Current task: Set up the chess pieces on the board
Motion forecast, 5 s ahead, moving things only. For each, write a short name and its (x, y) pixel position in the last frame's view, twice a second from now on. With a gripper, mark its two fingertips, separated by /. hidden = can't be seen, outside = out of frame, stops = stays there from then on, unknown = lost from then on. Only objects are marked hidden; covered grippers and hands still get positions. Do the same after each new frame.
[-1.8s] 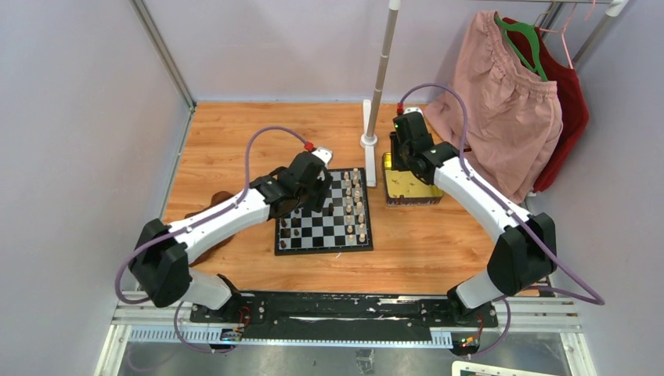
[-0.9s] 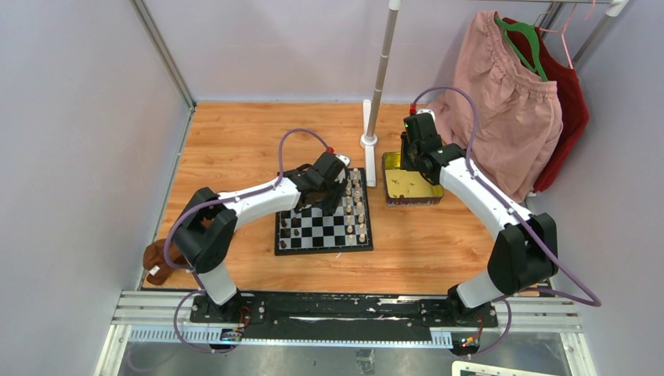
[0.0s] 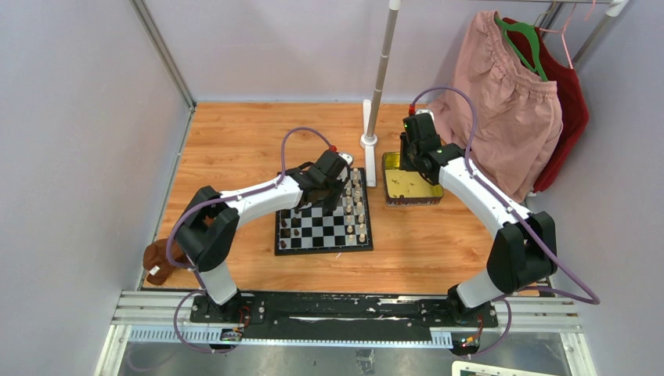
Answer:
brown cloth pouch: (176, 249) (176, 249) (176, 249) (176, 249) (184, 243) (191, 239) stops
left gripper: (325, 211)/(333, 211) (324, 212)/(331, 213) (324, 212)/(331, 213) (324, 212)/(331, 213) (319, 208)/(328, 208) (302, 196)/(311, 196) (286, 187)/(294, 187) (284, 188)/(291, 188) (283, 192)/(291, 192) stops

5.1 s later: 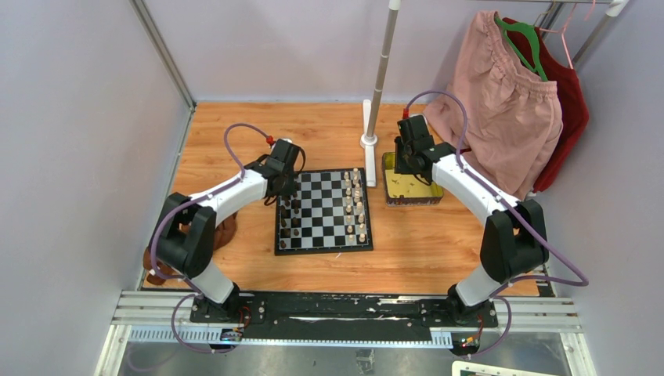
right gripper: (396, 172)/(407, 173) (396, 171)/(406, 172) (394, 171)/(405, 172) (387, 175)/(399, 175) (383, 179)/(394, 179) (385, 178)/(396, 177) (389, 171)/(398, 173) (394, 163)/(400, 170) (395, 165)/(403, 171) (397, 168)/(406, 172) (398, 171)/(409, 173)

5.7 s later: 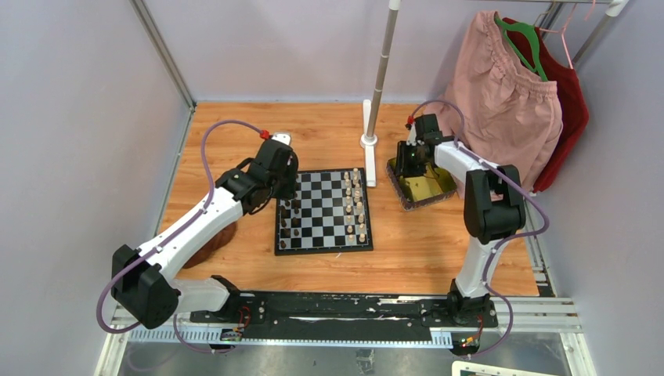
yellow metal tin: (421, 180) (420, 181) (419, 182) (418, 184) (416, 185) (415, 187) (414, 188) (413, 190) (412, 191) stops

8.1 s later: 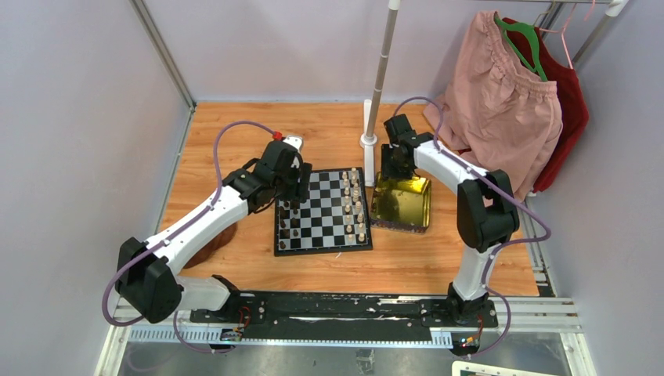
left gripper: (289, 203)/(305, 201) (289, 205)/(305, 204) (289, 206)/(305, 205) (291, 204)/(307, 203) (294, 202)/(310, 201) (296, 200)/(312, 199) (295, 199)/(312, 198) (298, 194)/(318, 192) (303, 190)/(327, 186) (310, 192)/(333, 182) (313, 193)/(329, 182)
right gripper: (385, 178)/(397, 178) (381, 185)/(390, 186) (378, 190)/(385, 191) (377, 190)/(384, 191) (377, 191)/(384, 192) (377, 191)/(383, 192) (377, 188)/(383, 188) (370, 189)/(376, 189) (357, 192)/(364, 193) (335, 191)/(341, 194) (327, 188)/(331, 191)

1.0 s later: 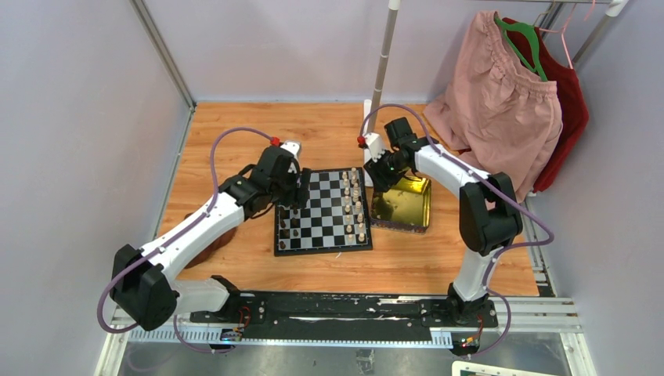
left gripper: (289, 206)/(305, 205) (292, 204)/(307, 203) (294, 202)/(310, 201) (296, 200)/(312, 199) (295, 199)/(312, 198) (298, 194)/(318, 192) (303, 190)/(327, 186) (310, 192)/(333, 182) (313, 193)/(329, 182) (314, 191)/(325, 182) (314, 190)/(323, 183)
right gripper: (378, 190)/(385, 191) (377, 190)/(384, 191) (377, 191)/(384, 192) (377, 191)/(383, 192) (377, 188)/(383, 188) (370, 189)/(376, 189) (357, 192)/(363, 193) (335, 191)/(340, 194) (327, 188)/(331, 191) stops

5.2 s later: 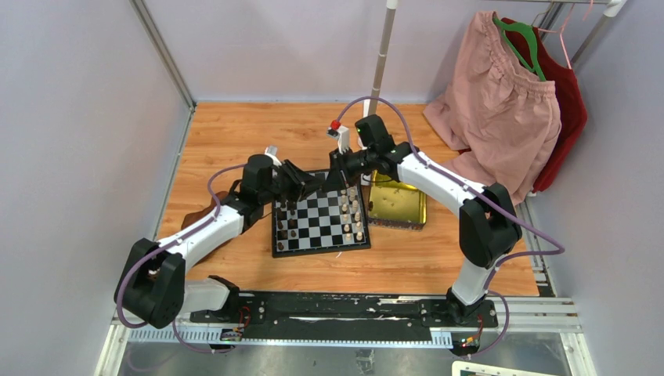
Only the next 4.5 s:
dark brown chess piece: (321, 188) (317, 182) (320, 176) (317, 173) (315, 167) (314, 164) (313, 165) (313, 165) (310, 161) (306, 159)
left gripper: (314, 190)/(323, 183) (314, 184)/(323, 175) (316, 178)/(324, 169) (313, 177)/(317, 169) (311, 169)/(313, 161) (311, 166)/(313, 157) (311, 166)/(313, 157) (311, 166)/(313, 158) (313, 169)/(310, 155) (310, 169)/(305, 154)
right gripper: (322, 188)/(326, 191) (319, 182)/(322, 185) (320, 175)/(323, 179) (317, 168)/(321, 173) (316, 167)/(318, 171) (315, 165)/(317, 170) (314, 165)/(316, 169) (313, 165)/(315, 169) (311, 161)/(313, 165) (308, 157)/(310, 161)

